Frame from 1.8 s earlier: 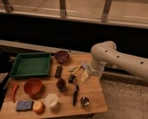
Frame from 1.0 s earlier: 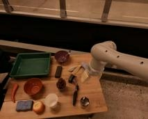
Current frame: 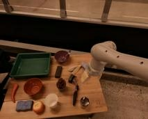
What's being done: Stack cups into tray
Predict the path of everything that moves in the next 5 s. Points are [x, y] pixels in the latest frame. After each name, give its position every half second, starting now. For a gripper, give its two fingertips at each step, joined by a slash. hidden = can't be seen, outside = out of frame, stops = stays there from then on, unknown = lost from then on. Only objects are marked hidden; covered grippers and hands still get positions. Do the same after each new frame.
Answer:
small metal cup: [85, 102] [85, 102] [85, 102] [85, 102] [85, 102] [85, 102] [85, 102] [85, 102] [85, 102] [85, 102] [81, 100]
robot's right gripper: [83, 82]/[98, 78] [83, 82]/[98, 78] [81, 86]/[96, 81] [87, 94]/[102, 91] [88, 97]/[104, 94] [88, 99]/[104, 97] [88, 101]/[104, 100] [88, 101]/[103, 100] [86, 103]/[101, 101] [87, 106]/[97, 104] [90, 104]/[91, 103]

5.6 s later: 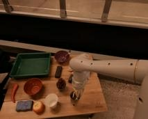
small metal cup: [75, 97] [66, 95] [57, 94] [54, 93] [51, 94] [50, 96] [51, 97] [50, 99] [51, 100] [53, 102] [53, 102]
robot's right gripper: [80, 96]/[81, 96] [69, 92]/[70, 91] [60, 91]/[60, 91] [59, 91]/[60, 91] [55, 92]/[56, 91] [55, 94]/[56, 93] [53, 97]/[58, 93] [50, 99]/[59, 93] [50, 100]/[59, 93] [48, 101]/[60, 92] [50, 101]/[62, 92]

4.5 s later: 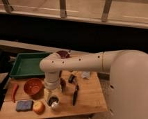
small metal cup: [53, 102] [53, 102] [53, 102] [53, 101] [53, 101] [53, 98] [54, 83] [55, 68] [49, 59] [47, 58] [45, 58]
white paper cup: [53, 102] [53, 102] [53, 102] [53, 102] [53, 102] [54, 99] [54, 84] [55, 69] [49, 59] [47, 58] [45, 58]
robot's right gripper: [48, 101]/[60, 92] [50, 101]/[62, 92] [52, 102]/[64, 94] [57, 101]/[62, 98] [59, 100]/[60, 100] [58, 98]/[59, 97] [58, 87]/[58, 86] [61, 67]/[61, 67] [53, 57]/[54, 56] stops

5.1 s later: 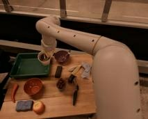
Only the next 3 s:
small metal cup: [45, 58] [38, 60] [37, 62] [38, 62] [39, 62] [41, 62] [41, 62]
white paper cup: [45, 58] [38, 60] [37, 63] [38, 62] [40, 62] [42, 62] [42, 62]
robot's right gripper: [50, 57]/[51, 56] [44, 59]/[44, 58] [43, 61]/[44, 61] [41, 63]/[48, 59] stops

